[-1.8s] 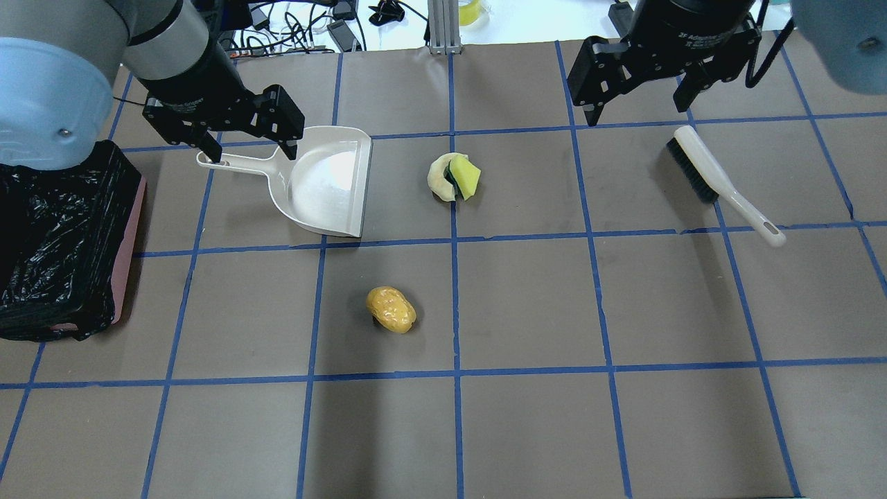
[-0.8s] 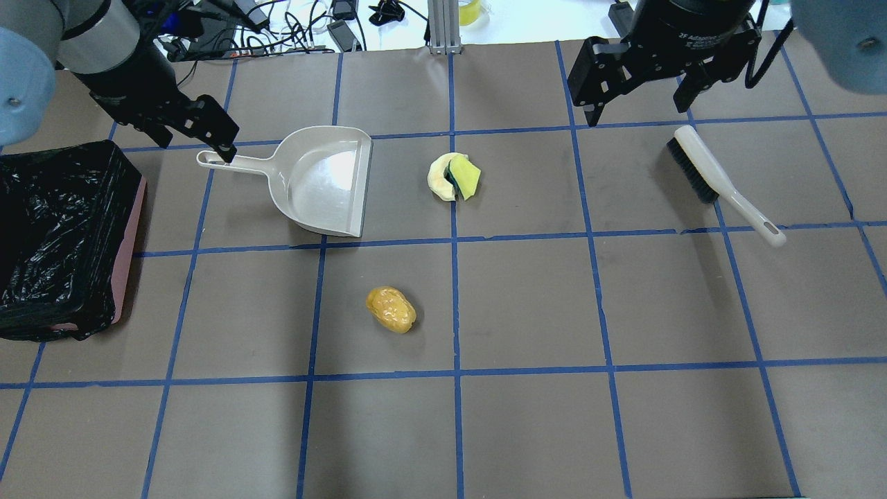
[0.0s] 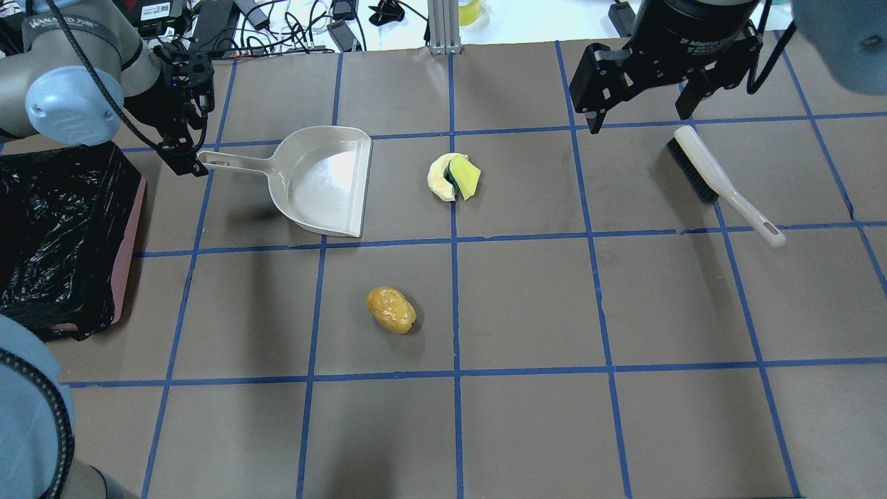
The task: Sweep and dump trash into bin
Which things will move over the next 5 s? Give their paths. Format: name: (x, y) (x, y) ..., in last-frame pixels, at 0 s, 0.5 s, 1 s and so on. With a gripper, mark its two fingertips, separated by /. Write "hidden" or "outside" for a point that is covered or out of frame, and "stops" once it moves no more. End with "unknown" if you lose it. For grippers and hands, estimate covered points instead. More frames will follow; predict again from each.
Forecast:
white brush with black bristles: (719, 183) (719, 183) (719, 183) (719, 183) (718, 184) (715, 185) (711, 186) (677, 186) (620, 183) (563, 181) (500, 181)
yellow-green sponge: (464, 176) (464, 176) (464, 176) (464, 176) (464, 176) (464, 176) (464, 176) (464, 176) (464, 176) (464, 176) (428, 176)
pale curved food scrap: (442, 176) (442, 176) (442, 176) (442, 176) (442, 176) (442, 176) (442, 176) (442, 176) (442, 176) (442, 176) (411, 178)
robot's left gripper: (200, 130)/(204, 172) (220, 143)/(213, 184) (223, 140)/(216, 180) (229, 146)/(225, 183) (233, 160)/(231, 181) (237, 164)/(236, 178) (246, 163)/(245, 177) stops
robot's right gripper: (594, 126)/(676, 114) (595, 128)/(676, 116) (654, 138)/(716, 118) (723, 183)/(764, 153) (745, 226)/(775, 198) (748, 240)/(774, 215) (754, 236)/(766, 225) (755, 219)/(768, 211) (667, 207)/(683, 202) (570, 228)/(585, 226) (495, 238)/(509, 237)

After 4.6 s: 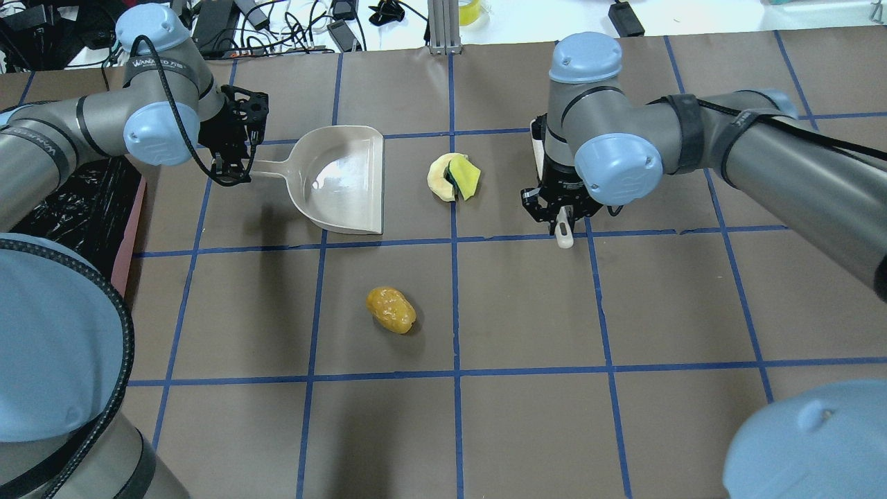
white dustpan: (323, 177) (323, 177) (323, 177) (323, 177) (317, 185) (300, 209) (281, 241) (290, 270) stops
white brush with black bristles: (550, 180) (484, 182) (419, 183) (353, 184) (403, 189) (460, 249) (499, 334) (476, 374) (425, 351) (362, 312) (322, 284)
yellow-green sponge: (464, 176) (417, 177) (371, 177) (324, 177) (315, 185) (298, 209) (279, 242) (287, 274) stops
pale curved food scrap: (442, 176) (401, 178) (360, 181) (319, 183) (308, 190) (290, 213) (272, 244) (280, 276) stops
robot's left gripper: (249, 167)/(247, 182) (249, 168)/(247, 182) (249, 168)/(247, 182) (249, 168)/(247, 182) (243, 165)/(241, 180) (223, 187)/(218, 202) (195, 220)/(190, 236) (203, 256)/(199, 273) stops
robot's right gripper: (554, 231)/(569, 229) (475, 239)/(490, 238) (381, 235)/(395, 236) (338, 235)/(353, 236) (392, 219)/(409, 220) (457, 300)/(475, 301) (481, 387)/(500, 393) (446, 433)/(463, 440) (399, 420)/(415, 426) (335, 359)/(351, 362) (301, 332)/(317, 333)

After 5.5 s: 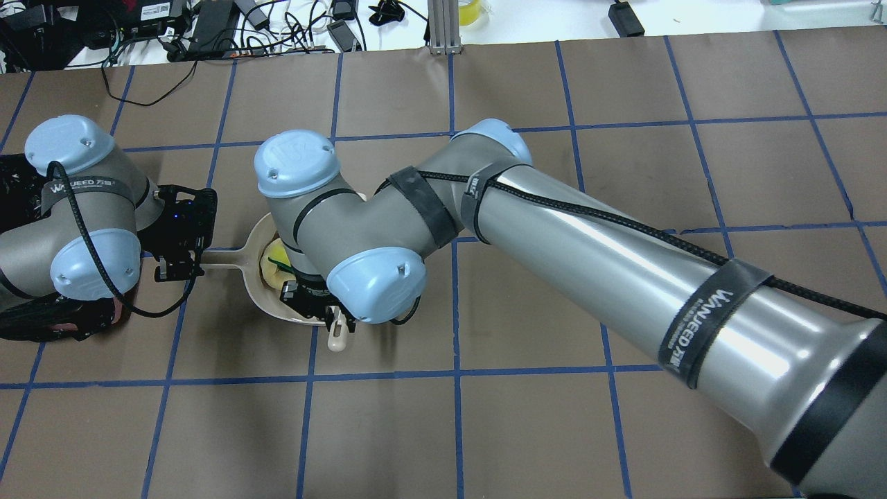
white dustpan: (288, 266) (265, 247) (145, 212) (45, 200) (4, 209) (3, 217) (4, 214) (28, 193) (106, 166) (184, 138) (255, 143)
white brush with black bristles: (341, 270) (409, 212) (600, 168) (717, 150) (718, 158) (715, 163) (717, 166) stops
yellow-green sponge: (288, 262) (268, 248) (151, 216) (58, 202) hidden hidden (35, 217) (69, 224) (64, 227) (58, 229) (57, 230)
pale curved food scrap: (283, 268) (261, 257) (145, 229) (53, 219) hidden hidden (8, 230) hidden hidden hidden hidden
yellow-orange potato: hidden (284, 218) (161, 183) (64, 168) hidden hidden (87, 195) (87, 184) stops
robot's left gripper: (203, 257)/(201, 274) (184, 242)/(184, 259) (70, 217)/(71, 234) outside outside outside outside outside outside (97, 124)/(93, 142) (183, 135)/(178, 151)
robot's right gripper: (334, 324)/(351, 325) (452, 231)/(469, 233) (627, 196)/(644, 196) (732, 200)/(748, 200) (734, 209)/(749, 208) (728, 217)/(744, 216) (721, 186)/(769, 183) (730, 138)/(792, 133) (692, 126)/(765, 125) (662, 120)/(739, 122) (664, 120)/(742, 121)

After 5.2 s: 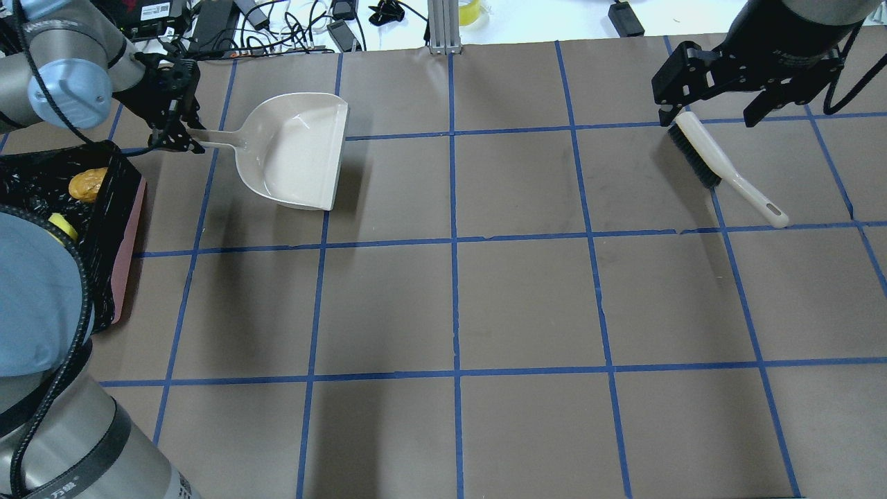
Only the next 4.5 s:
white dustpan: (279, 148) (296, 163) (300, 165) (305, 170) stops
robot's left gripper: (206, 138)/(201, 153) (222, 150)/(219, 164) (230, 156)/(226, 170) (228, 135)/(224, 169) (199, 106)/(208, 148) (191, 122)/(224, 155) (210, 143)/(265, 160) (224, 156)/(292, 165) (216, 164)/(289, 164) (212, 164)/(286, 161)

